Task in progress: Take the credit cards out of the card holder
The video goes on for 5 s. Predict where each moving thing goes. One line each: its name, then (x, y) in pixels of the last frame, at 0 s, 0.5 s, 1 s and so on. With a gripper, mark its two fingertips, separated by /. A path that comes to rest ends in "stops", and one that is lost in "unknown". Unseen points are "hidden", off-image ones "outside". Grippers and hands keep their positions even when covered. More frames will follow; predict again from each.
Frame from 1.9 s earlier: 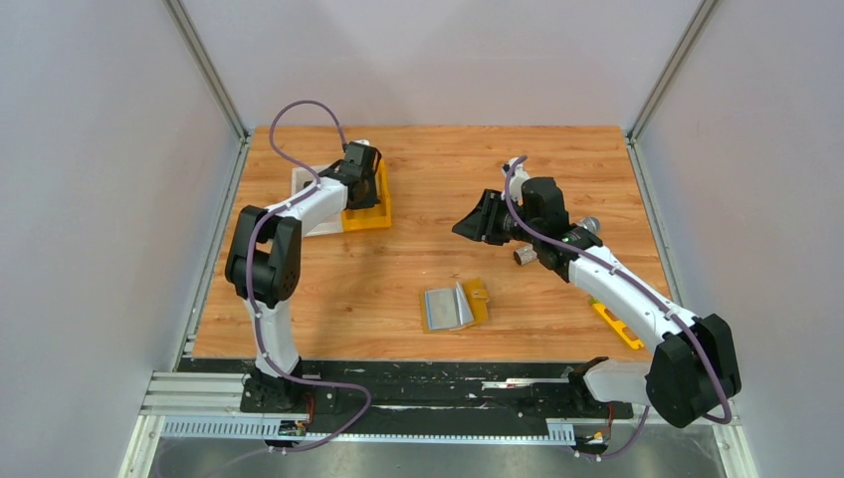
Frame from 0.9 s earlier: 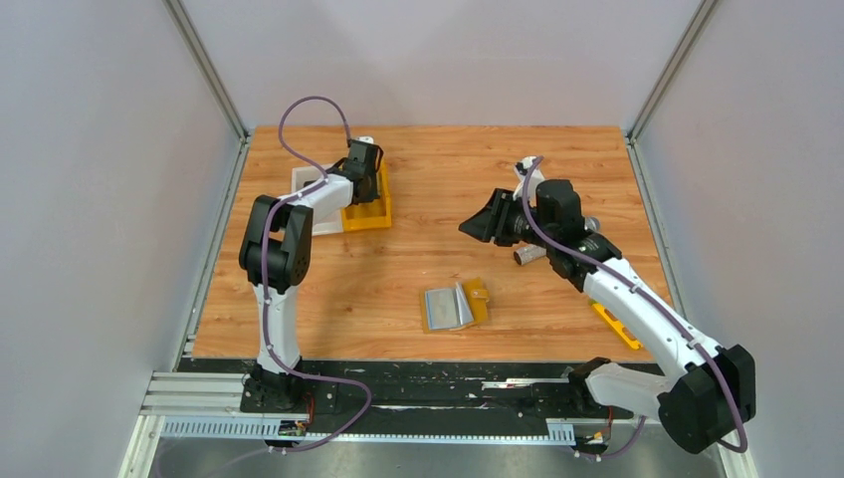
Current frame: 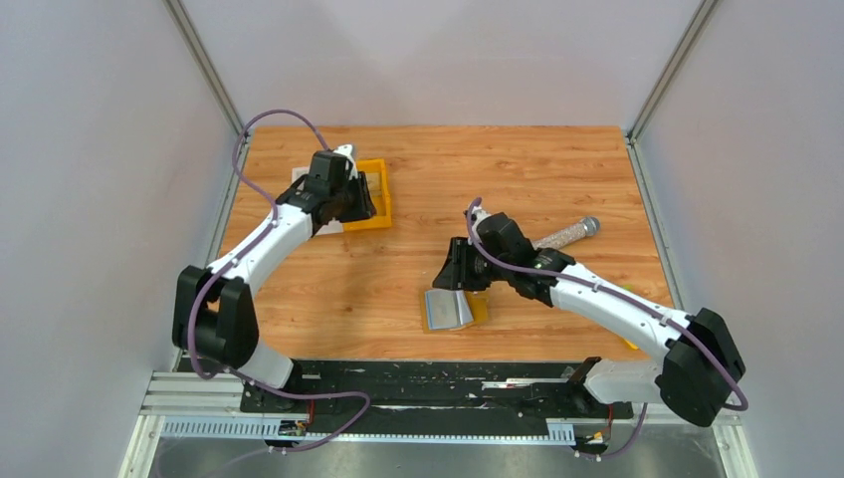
robot's left gripper: (364, 213)/(374, 211) (369, 249)/(385, 247) (374, 264)/(389, 261) (374, 265)/(389, 262) (373, 277)/(389, 273) (379, 283)/(392, 280) (401, 292)/(408, 290) (419, 294)/(421, 294) (432, 296)/(434, 295) (444, 294)/(446, 293) (427, 279)/(431, 278)
robot's right gripper: (435, 284)/(447, 284) (431, 299)/(452, 298) (434, 309)/(458, 306) (430, 308)/(455, 305) (428, 307)/(453, 303) (429, 305)/(446, 304) (431, 308)/(441, 307) (431, 309)/(439, 309) (432, 307)/(441, 307) (436, 303)/(453, 303) (430, 302)/(452, 302)

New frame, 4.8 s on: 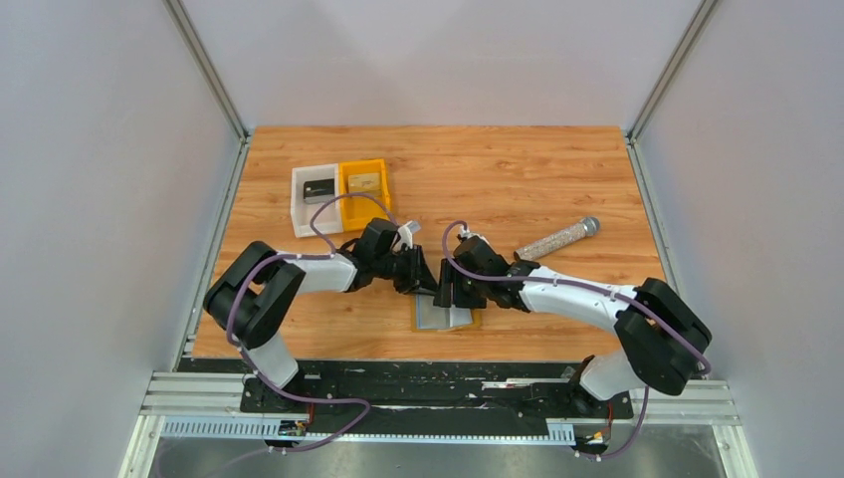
robot's left gripper: (439, 292)/(442, 291) (406, 271)/(411, 269) (402, 279)/(407, 278) (398, 283)/(404, 281) (402, 284)/(408, 283) (416, 294)/(420, 293) (421, 297)/(424, 296) (434, 295)/(438, 295) (440, 295)/(444, 295) (447, 297)/(450, 296) (436, 292)/(440, 292)
robot's right gripper: (435, 303)/(455, 303) (421, 302)/(447, 302) (420, 304)/(446, 303) (422, 304)/(445, 303) (420, 303)/(440, 303) (423, 304)/(440, 304) (436, 302)/(453, 302) (458, 305)/(469, 306) (465, 301)/(476, 302) (440, 296)/(448, 296) (443, 308)/(450, 309)

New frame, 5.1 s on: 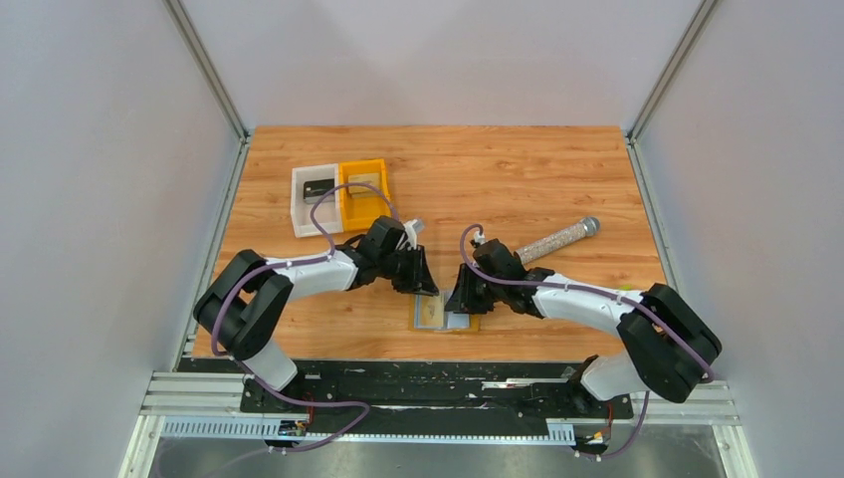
robot's left gripper: (434, 293)/(438, 292) (423, 301)/(425, 301) (423, 302)/(423, 302) (422, 304)/(423, 304) (423, 306)/(423, 306) (417, 306)/(417, 306) stops

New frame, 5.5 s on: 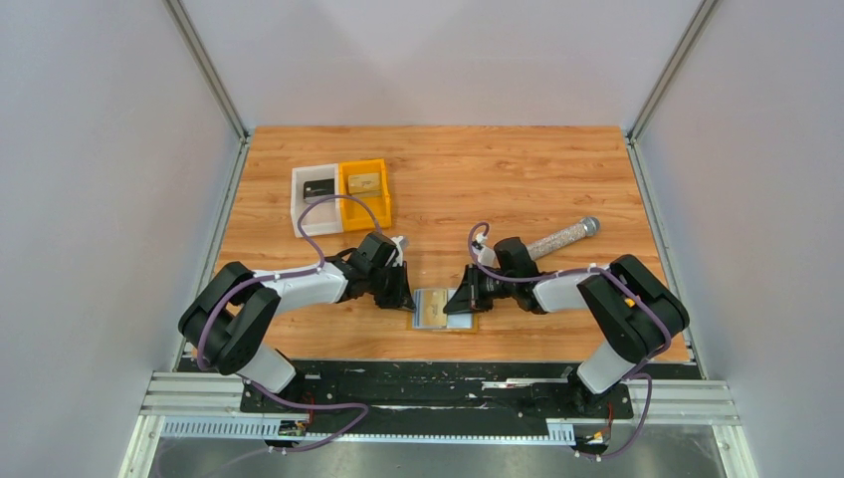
gold credit card: (439, 308) (446, 307) (453, 307) (454, 306) (450, 305) (445, 312) (444, 313) (434, 291) (380, 226) (358, 187) (362, 178)
robot's left gripper: (414, 308)/(414, 308) (414, 308)/(414, 308) (414, 308)/(414, 308) (411, 304)/(419, 304) (425, 282)/(438, 284) (432, 292)/(440, 295) (437, 300)/(437, 300) (428, 283)/(428, 283) (368, 219)/(368, 219) (350, 173)/(350, 173) (356, 165)/(356, 165)
robot's right gripper: (444, 308)/(445, 308) (449, 310)/(450, 310) (461, 306)/(462, 307) (468, 301)/(468, 301) (460, 305)/(460, 305) (454, 311)/(455, 311) (454, 313)/(454, 313) (453, 306)/(458, 303) (452, 296)/(463, 288) (448, 293)/(462, 289) (444, 288)/(458, 284)

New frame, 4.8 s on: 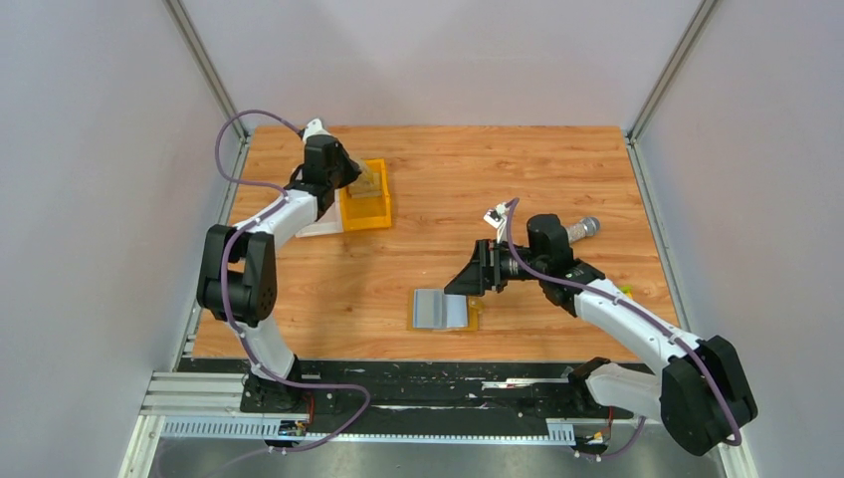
robot's left gripper: (355, 165)/(355, 165) (357, 167)/(357, 167) (358, 168)/(359, 168) (354, 170)/(361, 166) (349, 170)/(361, 164) (347, 170)/(362, 164) (360, 207)/(374, 202) (352, 238)/(368, 235) (341, 243)/(359, 241) (342, 248)/(360, 247) (352, 261)/(368, 259)
robot's right gripper: (445, 289)/(458, 284) (443, 287)/(457, 283) (442, 287)/(457, 283) (442, 287)/(457, 283) (443, 289)/(458, 285) (442, 281)/(461, 283) (435, 290)/(456, 293) (421, 293)/(450, 296) (416, 304)/(447, 306) stops

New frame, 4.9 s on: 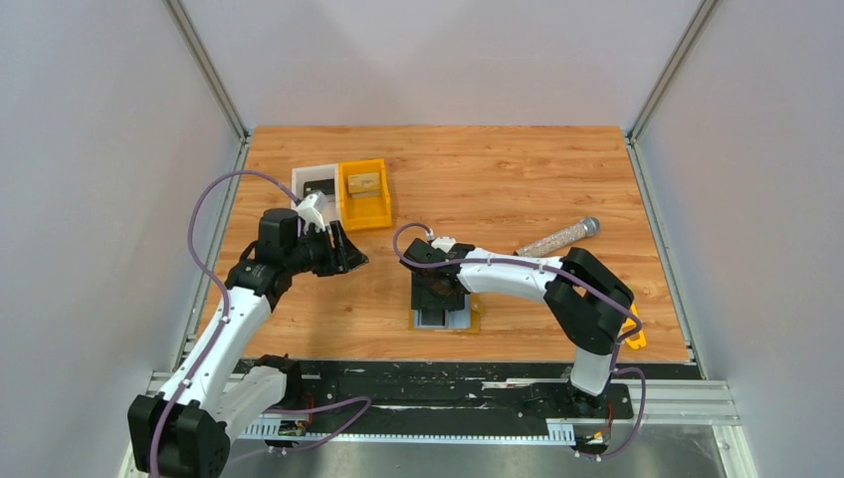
yellow card holder: (444, 310) (446, 310) (447, 310) (451, 310) (456, 310) (461, 310) stops
black credit card: (433, 310) (434, 310) (435, 310) (440, 310) (444, 310) (450, 310) stops
robot's left gripper: (351, 260)/(367, 258) (365, 269)/(378, 266) (376, 272)/(388, 269) (384, 275)/(396, 272) (386, 277)/(398, 275) (392, 278)/(405, 276) (434, 299)/(436, 298) (451, 298)/(452, 298) (460, 305)/(461, 305) (474, 312)/(476, 312) (463, 308)/(465, 308)
robot's right gripper: (421, 308)/(447, 308) (422, 308)/(447, 309) (423, 307)/(449, 308) (429, 308)/(450, 309) (435, 305)/(455, 305) (443, 304)/(463, 305) (448, 305)/(464, 306) (449, 303)/(465, 304) (450, 299)/(473, 301) (459, 290)/(473, 291) (469, 299)/(479, 300)

